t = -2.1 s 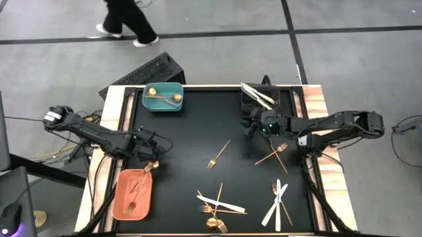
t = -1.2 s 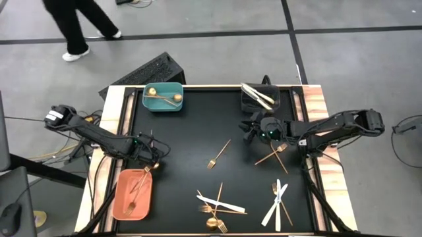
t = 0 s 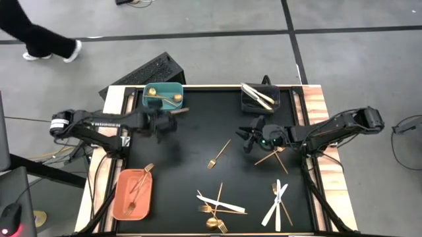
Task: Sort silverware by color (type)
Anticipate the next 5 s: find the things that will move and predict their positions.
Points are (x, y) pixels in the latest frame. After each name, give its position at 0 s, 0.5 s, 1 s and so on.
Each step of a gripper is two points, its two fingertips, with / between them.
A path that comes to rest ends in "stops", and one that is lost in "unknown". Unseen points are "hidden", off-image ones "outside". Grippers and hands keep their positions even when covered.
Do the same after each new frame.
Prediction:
gold spoon: (169, 113) (159, 98) (163, 94) (164, 98) stops
gold fork: (218, 155) (218, 155) (218, 155) (218, 155) (218, 155) (218, 155) (218, 155) (218, 154) (218, 151) (202, 139) (200, 140)
left gripper: (167, 115)/(168, 112) (165, 101)/(166, 98) (168, 96)/(168, 93) (172, 101)/(170, 96) (182, 115)/(179, 108) (197, 142)/(195, 134) (199, 148)/(195, 140) (199, 148)/(191, 138) (199, 146)/(191, 138) (199, 143)/(189, 137) (201, 143)/(195, 136)
right gripper: (238, 128)/(235, 132) (237, 129)/(235, 134) (236, 134)/(234, 139) (237, 137)/(236, 142) (241, 141)/(239, 146) (240, 143)/(238, 147) (223, 148)/(221, 154) (221, 151)/(217, 157) (218, 150)/(216, 152) (200, 137)/(199, 139) (199, 138)/(199, 140)

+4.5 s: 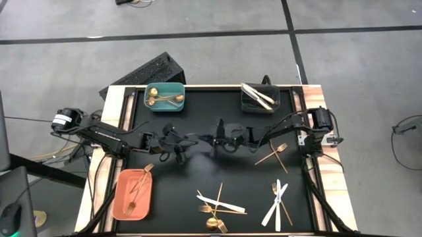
gold fork: (200, 138) (200, 140) (200, 142) (201, 142) (199, 145) (181, 155) (155, 168) (140, 189) (140, 201) (141, 208) (141, 208)
left gripper: (198, 143)/(189, 137) (201, 143)/(196, 136) (204, 144)/(202, 135) (207, 147)/(206, 139) (205, 148)/(204, 144) (184, 158)/(184, 155) (153, 173)/(155, 171) (137, 188)/(141, 185) (141, 190)/(149, 186) (149, 190)/(158, 186) (144, 211)/(150, 205)
right gripper: (198, 136)/(198, 138) (199, 138)/(199, 140) (200, 139)/(200, 141) (200, 139)/(200, 141) (200, 140)/(200, 143) (200, 139)/(201, 143) (201, 137)/(201, 141) (201, 136)/(201, 140) (202, 141)/(202, 146) (202, 149)/(202, 155) (202, 148)/(202, 153)

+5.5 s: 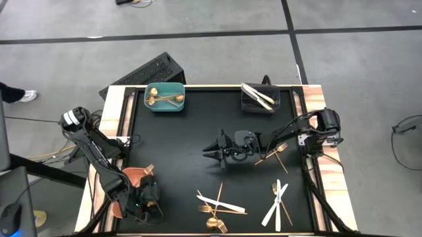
gold fork: (140, 207) (138, 206) (135, 195) (136, 187) (139, 184) stops
gold fork: (277, 155) (277, 155) (277, 155) (277, 155) (277, 155) (277, 155) (277, 153) (276, 150) (254, 142) (227, 136) (207, 144)
left gripper: (145, 209)/(148, 204) (142, 206)/(144, 203) (137, 196)/(139, 193) (136, 185)/(140, 181) (137, 180)/(146, 171) (166, 166)/(166, 158) (180, 155)/(177, 147) (188, 144)/(185, 136) (202, 146)/(200, 139) (215, 151)/(214, 143) (215, 150)/(213, 143)
right gripper: (202, 150)/(202, 155) (202, 149)/(202, 155) (202, 149)/(202, 155) (204, 148)/(204, 153) (208, 145)/(208, 150) (245, 148)/(245, 154) (261, 148)/(260, 153) (268, 147)/(268, 150) (248, 138)/(247, 140) (222, 132)/(222, 134) (206, 142)/(206, 145)

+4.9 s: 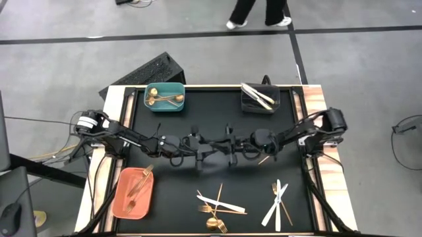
gold fork: (210, 144) (197, 146) (147, 172) (138, 180) (140, 183) stops
gold fork: (274, 152) (274, 152) (274, 152) (274, 152) (274, 152) (274, 152) (274, 152) (274, 152) (273, 154) (263, 152) (242, 152)
left gripper: (218, 151)/(217, 142) (200, 148)/(199, 145) (150, 173)/(150, 170) (138, 180)/(140, 178) (137, 184)/(141, 179) (143, 179)/(146, 171) (160, 162)/(158, 155) (173, 159)/(170, 151) (177, 150)/(173, 144) (183, 145)/(179, 138) (192, 143)/(188, 136)
right gripper: (208, 142)/(208, 144) (199, 140)/(200, 146) (201, 142)/(201, 149) (202, 142)/(202, 149) (208, 139)/(207, 146) (228, 137)/(227, 144) (256, 144)/(258, 151) (266, 153)/(271, 158) (268, 155)/(269, 157) (259, 152)/(260, 154) (240, 150)/(239, 152)

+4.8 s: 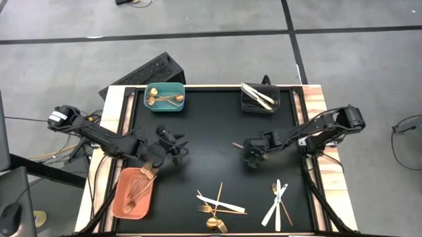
gold fork: (251, 151) (230, 153) (209, 155) (204, 153) (204, 149) (202, 147) (196, 150) (189, 154) (182, 158) (145, 174) (141, 186)
left gripper: (189, 142)/(185, 135) (196, 145)/(193, 138) (204, 149)/(202, 141) (204, 144)/(203, 140) (202, 145)/(200, 139) (202, 150)/(202, 142) (197, 153)/(198, 147) (192, 157)/(192, 152) (187, 160)/(186, 157) (144, 178)/(146, 177) (143, 185)/(146, 183)
right gripper: (249, 149)/(248, 152) (227, 151)/(226, 153) (205, 152)/(205, 154) (200, 151)/(200, 153) (201, 147)/(201, 149) (201, 144)/(201, 146) (201, 143)/(201, 145) (201, 142)/(201, 145) (202, 141)/(202, 145) (202, 137)/(202, 140) (204, 140)/(203, 144)

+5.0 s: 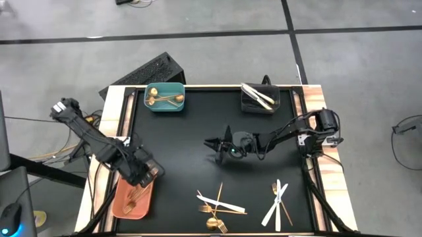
pale shiny knife: (278, 205) (278, 205) (278, 205) (278, 205) (278, 205) (278, 205) (278, 209) (278, 210) (277, 202) (272, 182) (264, 150)
pale shiny knife: (274, 205) (274, 205) (274, 205) (274, 205) (274, 205) (274, 205) (274, 205) (273, 205) (271, 201) (267, 190) (265, 185)
gold fork: (282, 203) (282, 203) (282, 203) (282, 203) (282, 203) (282, 203) hidden hidden (278, 197) (275, 182) (273, 172)
left gripper: (143, 185)/(146, 183) (144, 188)/(153, 181) (163, 172)/(168, 166) (182, 157)/(183, 151) (194, 145)/(193, 139) (195, 140)/(194, 135) stops
right gripper: (204, 140)/(203, 144) (204, 140)/(203, 144) (223, 151)/(223, 156) (241, 163)/(244, 169) (262, 180)/(267, 185) (272, 198)/(280, 200) (274, 205)/(280, 205) (275, 206)/(279, 206) (274, 198)/(277, 198) (269, 180)/(272, 181) (261, 149)/(263, 151)

